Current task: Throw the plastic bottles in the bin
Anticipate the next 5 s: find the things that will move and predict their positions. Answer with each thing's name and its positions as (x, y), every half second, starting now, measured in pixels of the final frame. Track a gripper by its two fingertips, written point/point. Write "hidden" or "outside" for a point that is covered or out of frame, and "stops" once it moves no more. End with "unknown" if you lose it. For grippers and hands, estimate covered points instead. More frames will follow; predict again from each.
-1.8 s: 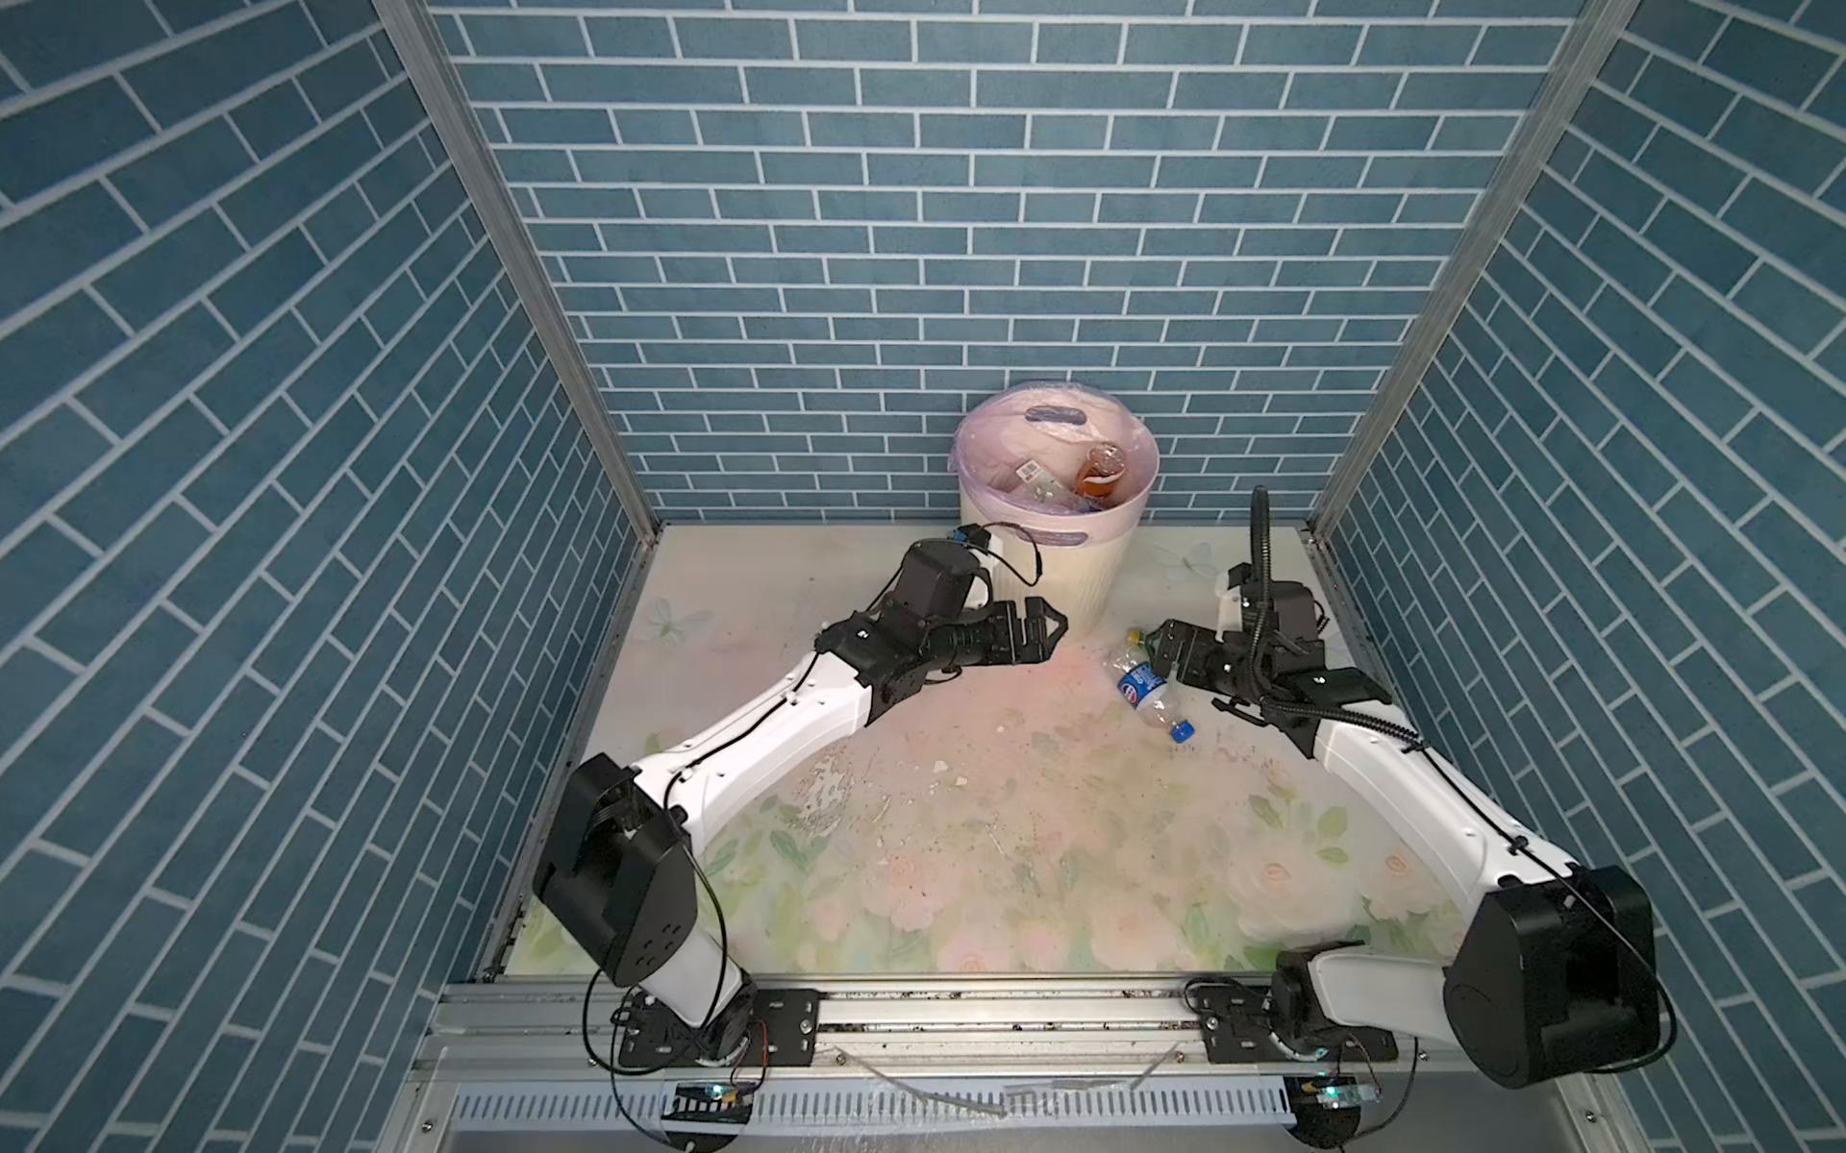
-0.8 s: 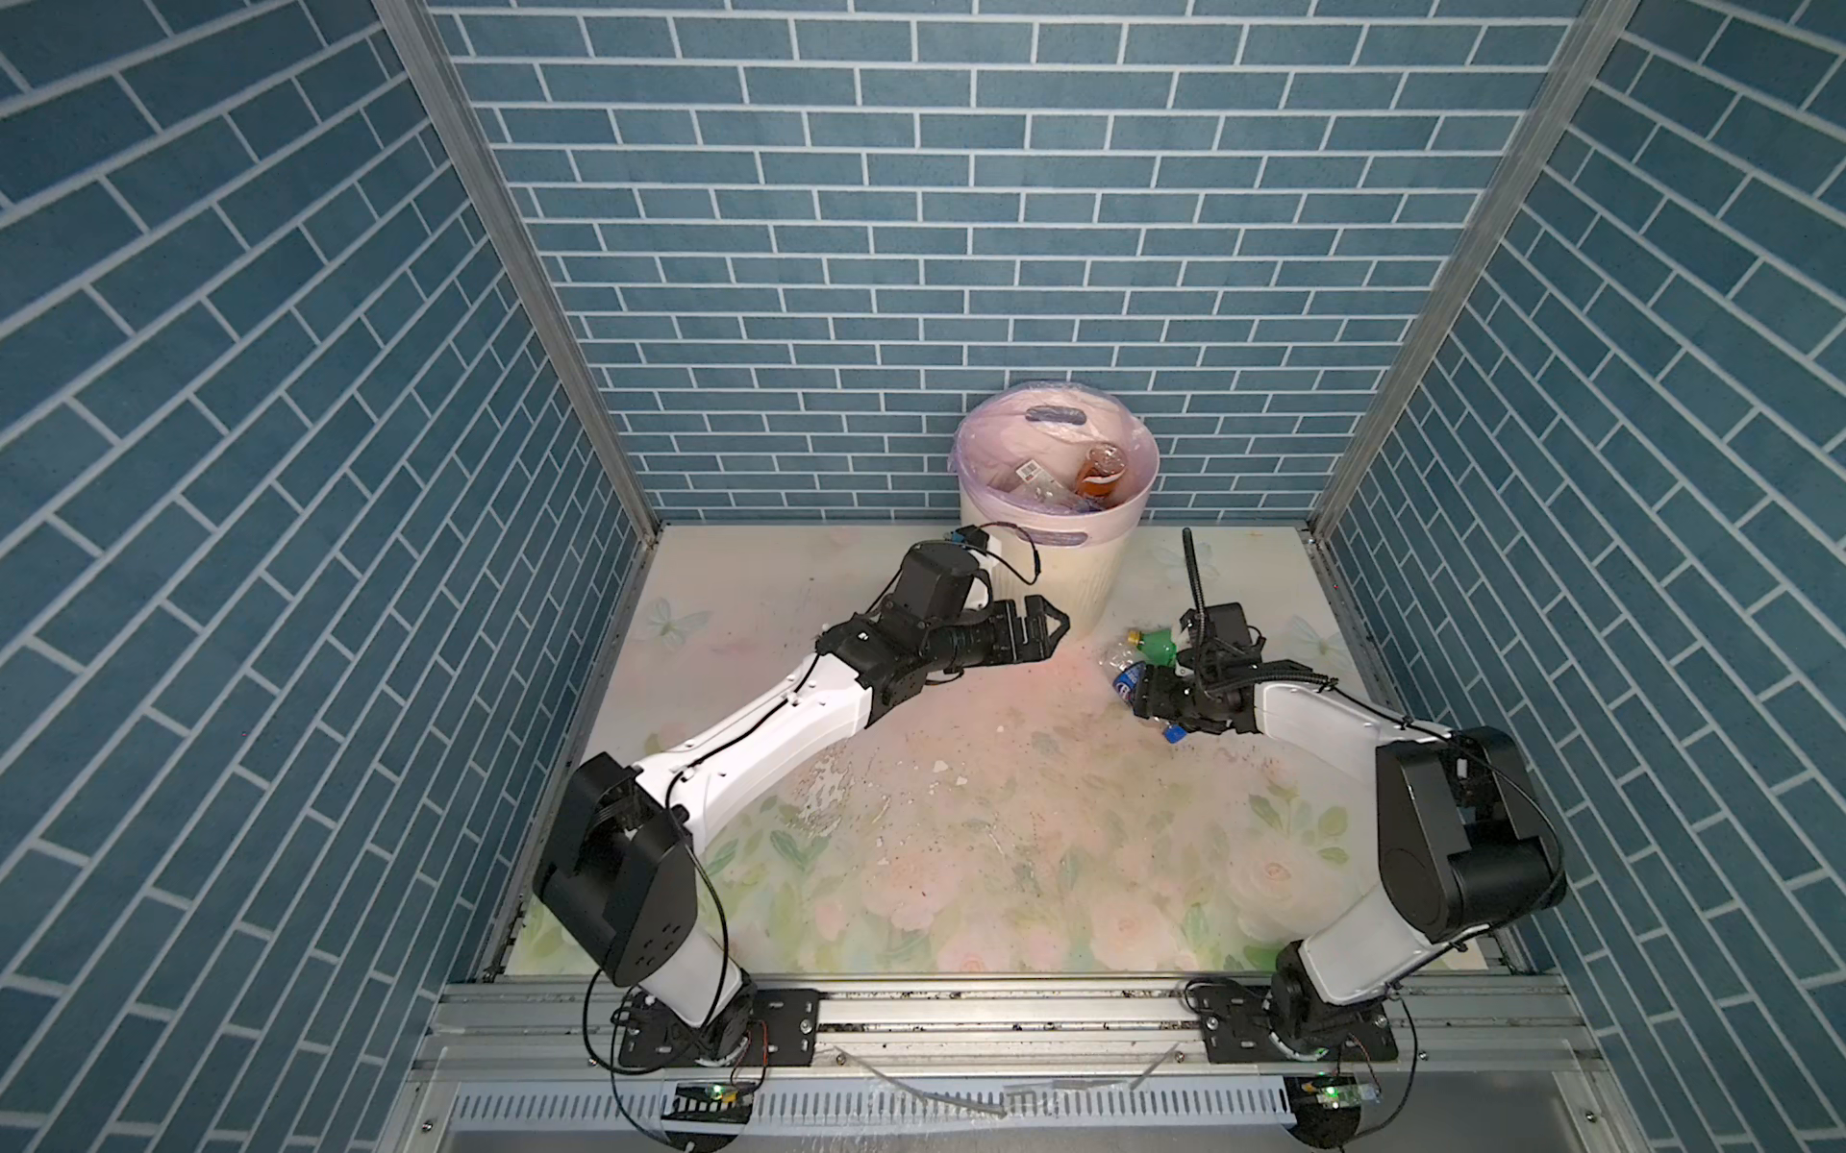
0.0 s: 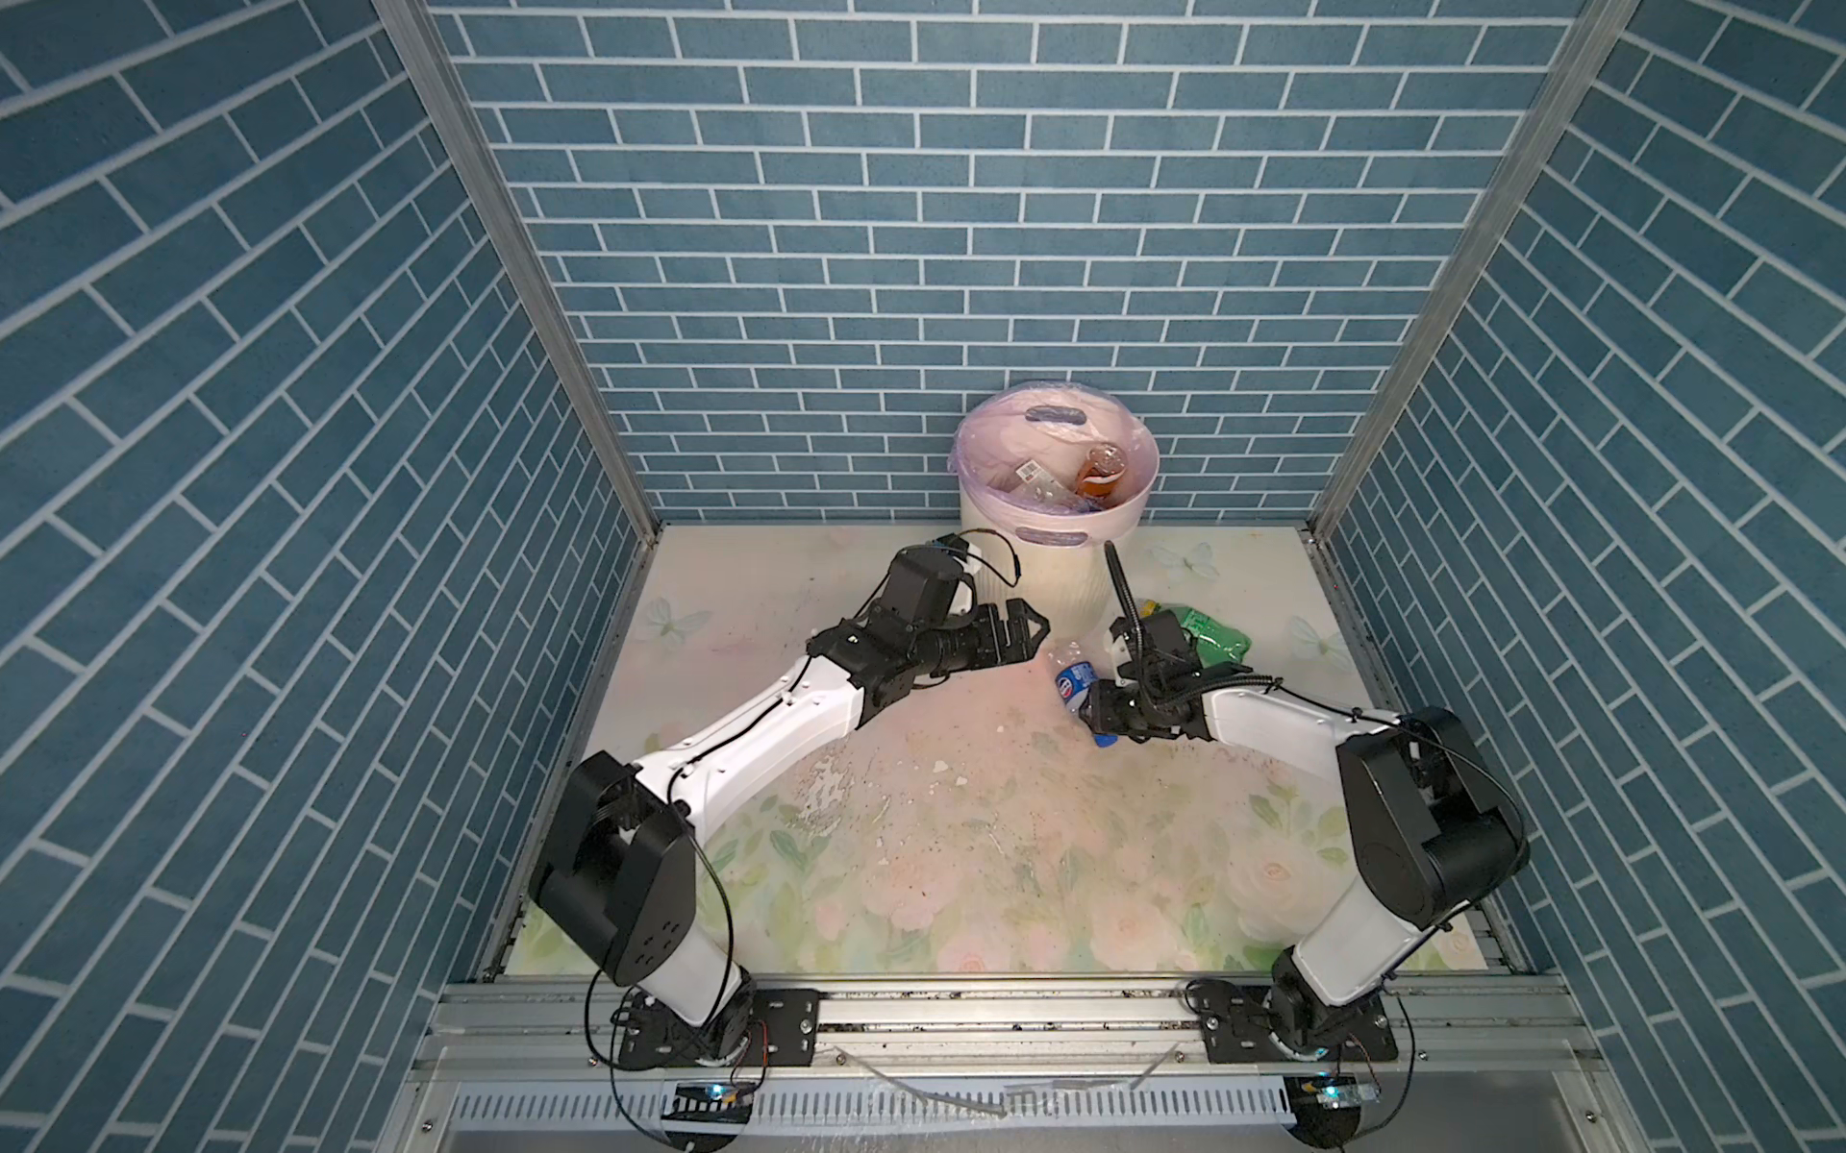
green bottle with yellow cap: (1197, 631) (1206, 617) (1215, 602) (1213, 597) (1197, 605) (1187, 613) (1187, 610) (1191, 585) (1246, 449) (1297, 338) (1083, 458)
robot's left gripper: (987, 639)/(1048, 627) (977, 636)/(1037, 622) (977, 637)/(1035, 622) (961, 639)/(1018, 621) (962, 642)/(1018, 624) (962, 643)/(1018, 625) (959, 657)/(1014, 636) (960, 644)/(1016, 625) (991, 541)/(1055, 545) (1011, 497)/(1080, 519) (993, 516)/(1063, 537)
robot's right gripper: (1081, 713)/(1107, 715) (1097, 680)/(1155, 686) (1204, 546)/(1262, 568) (1179, 565)/(1232, 583) (1172, 585)/(1218, 600) (1160, 604)/(1194, 614) (1157, 625)/(1188, 637) (1167, 580)/(1198, 590) (1207, 444)/(1241, 452) (1319, 276)/(1361, 286) (1065, 412)/(1123, 426)

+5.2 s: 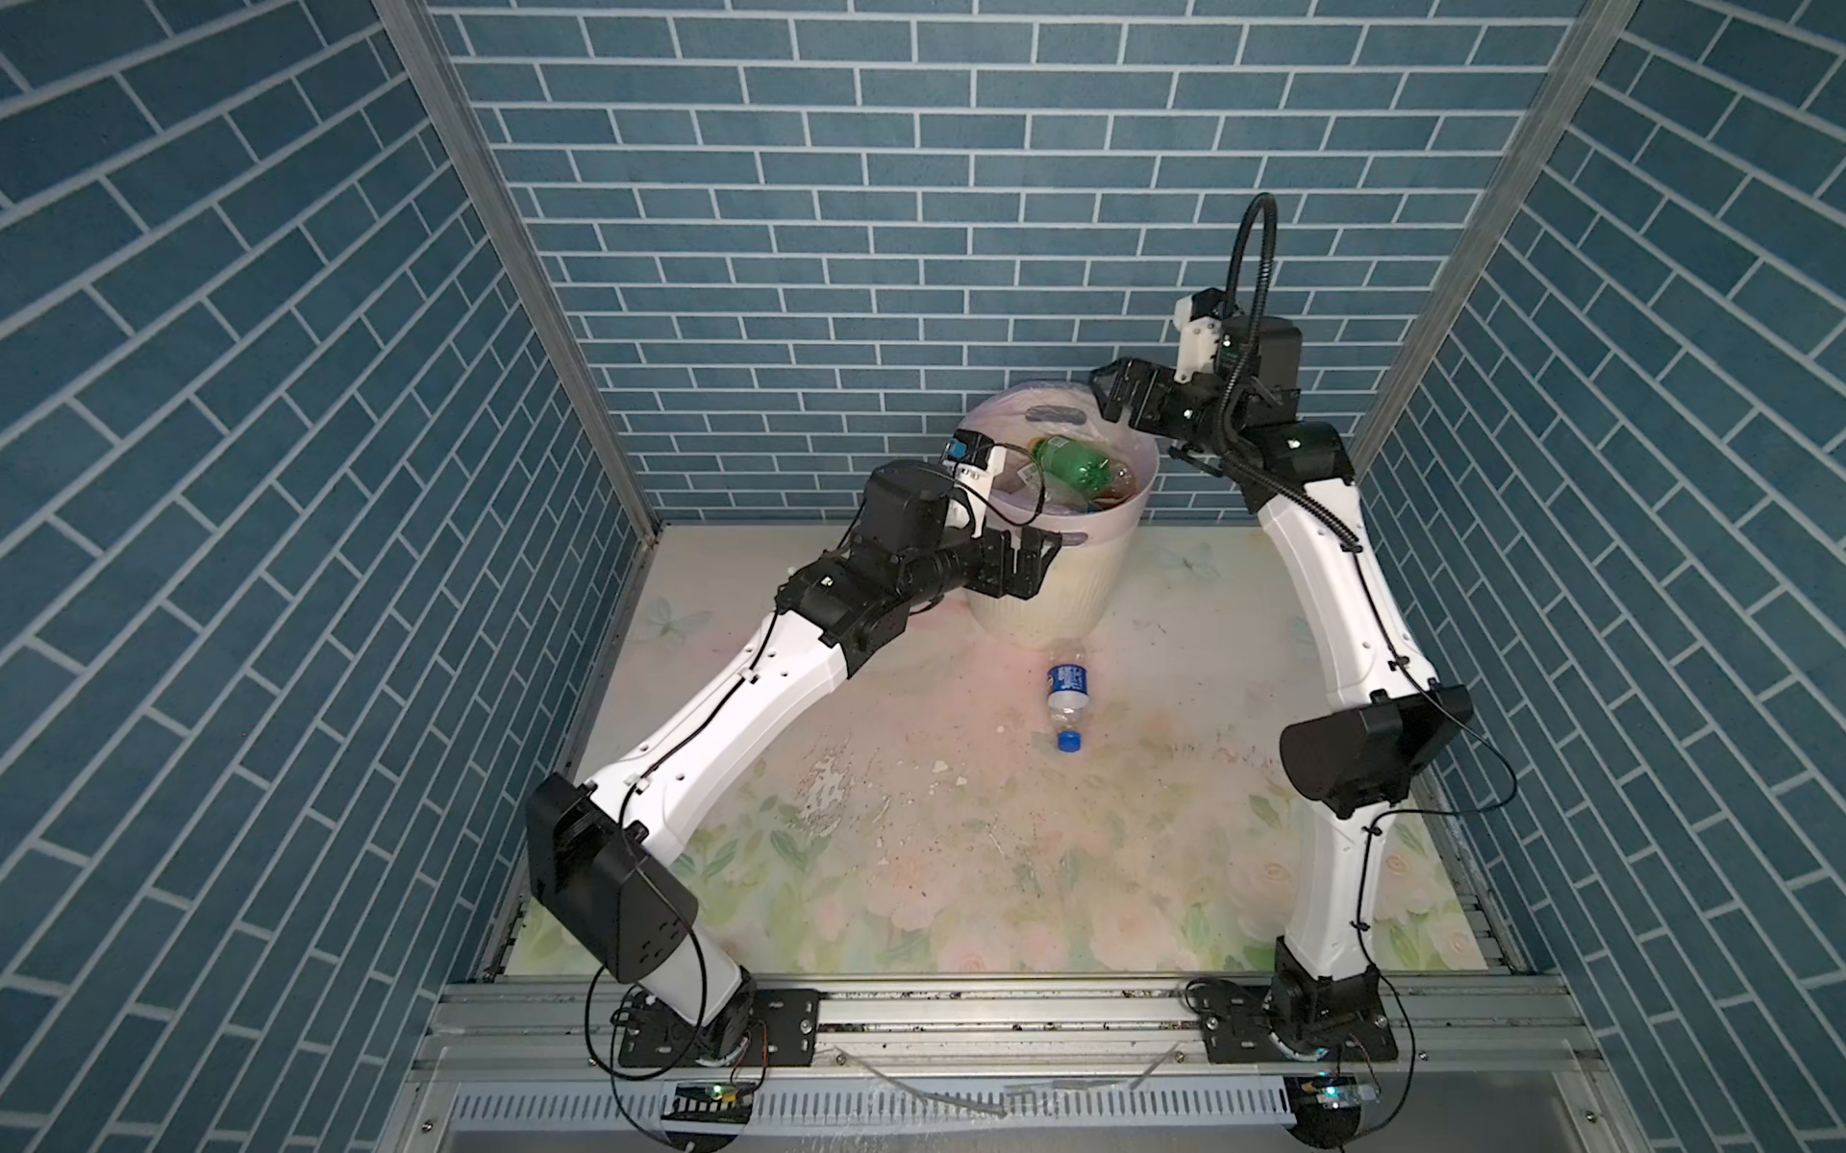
clear bottle with blue label: (1067, 692) (1067, 692) (1067, 692) (1067, 692) (1067, 692) (1073, 695) (1077, 693) (1091, 666) (1103, 645) stops
robot's left gripper: (990, 523)/(1060, 542) (982, 547)/(1052, 559) (1001, 659)/(1070, 658) (1024, 705)/(1091, 695) (1039, 705)/(1095, 696) (1054, 710)/(1094, 707) (1055, 718)/(1090, 719) (1074, 669)/(1110, 674) (1087, 666)/(1123, 673) stops
robot's right gripper: (1088, 377)/(1149, 392) (1108, 392)/(1171, 406) (1157, 532)/(1225, 548) (1188, 609)/(1251, 634) (1189, 608)/(1247, 636) (1184, 606)/(1239, 635) (1181, 605)/(1233, 635) (1162, 596)/(1203, 629) (1131, 591)/(1165, 622) (1104, 603)/(1131, 629) (1102, 601)/(1122, 621)

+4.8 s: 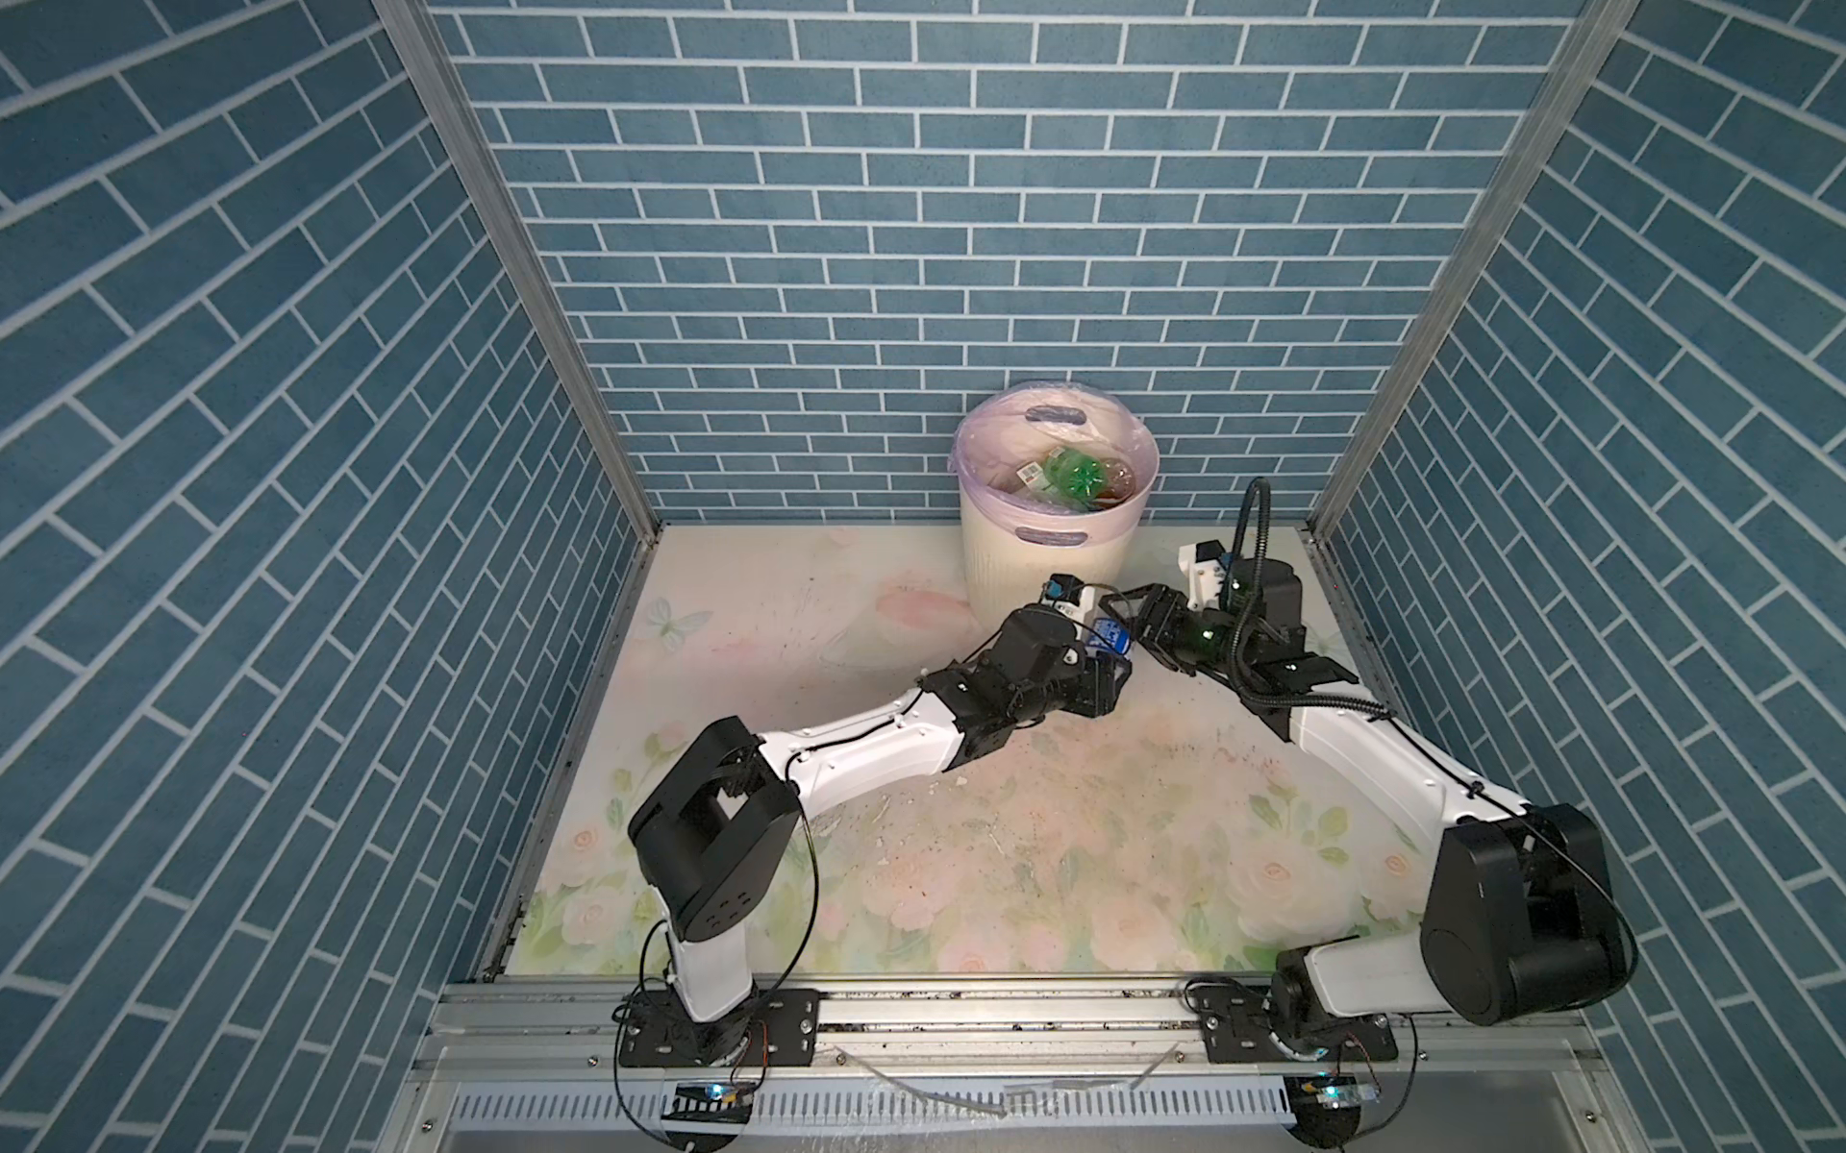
clear bottle with blue label: (1108, 643) (1111, 643) (1184, 577) (1259, 427) (1216, 352) (1023, 469) stops
robot's left gripper: (1093, 662)/(1132, 670) (1078, 655)/(1138, 668) (1059, 621)/(1131, 643) (1008, 499)/(1086, 510) (932, 477)/(1004, 475) (930, 498)/(998, 491) (926, 513)/(994, 506) (832, 520)/(914, 527) (653, 646)/(730, 628) (675, 709)/(746, 694) (691, 680)/(763, 668)
robot's right gripper: (1103, 601)/(1123, 622) (1106, 604)/(1127, 625) (1190, 530)/(1212, 553) (1306, 347)/(1334, 372) (1224, 256)/(1253, 279) (1082, 359)/(1125, 387) (1141, 290)/(1191, 317) (1242, 424)/(1305, 456) (1255, 607)/(1326, 637) (1250, 663)/(1328, 681) (1243, 684)/(1320, 700)

